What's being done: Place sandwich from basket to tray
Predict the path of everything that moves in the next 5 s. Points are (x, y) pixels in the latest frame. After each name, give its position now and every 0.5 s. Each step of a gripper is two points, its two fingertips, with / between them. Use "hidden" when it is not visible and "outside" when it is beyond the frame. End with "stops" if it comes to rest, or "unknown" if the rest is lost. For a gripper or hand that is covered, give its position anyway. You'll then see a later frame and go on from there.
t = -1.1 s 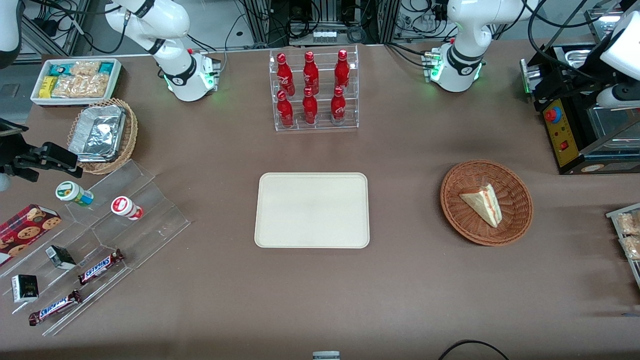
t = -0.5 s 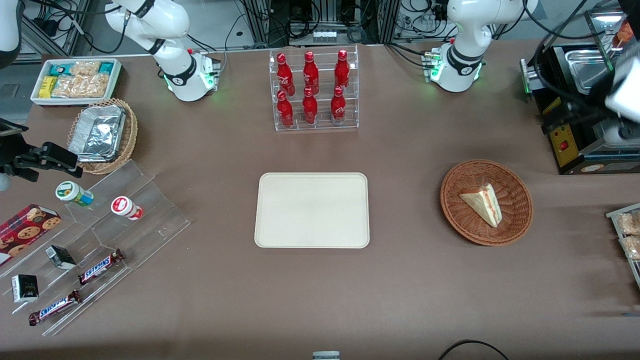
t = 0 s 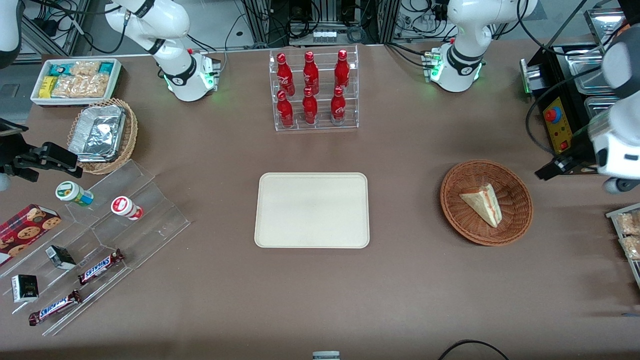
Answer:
triangular sandwich: (484, 204) (484, 204) (484, 204) (484, 204) (485, 204) (487, 205) (490, 205) (443, 199) (379, 199) (352, 203) (344, 206)
gripper: (539, 176)/(567, 155) (509, 205)/(526, 181) (491, 212)/(504, 190) (483, 207)/(496, 185) (480, 206)/(494, 184) (477, 202)/(483, 192) (485, 196)/(489, 191) (441, 183)/(446, 180) (371, 175)/(376, 174) (351, 197)/(355, 196) (344, 203)/(349, 202)

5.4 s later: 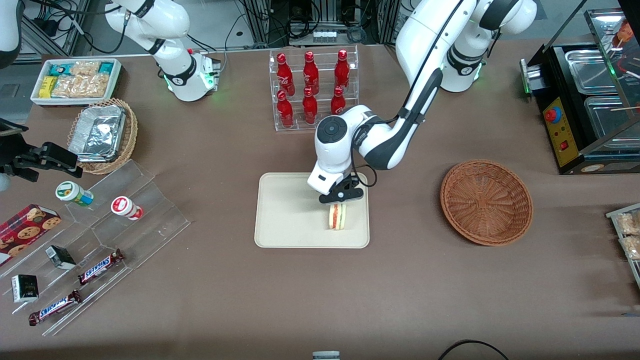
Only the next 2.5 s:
gripper: (337, 197)/(341, 196) (335, 197)/(344, 195) (332, 202)/(358, 194) (386, 194)/(418, 179) (467, 162)/(506, 152) (511, 147)/(552, 142)

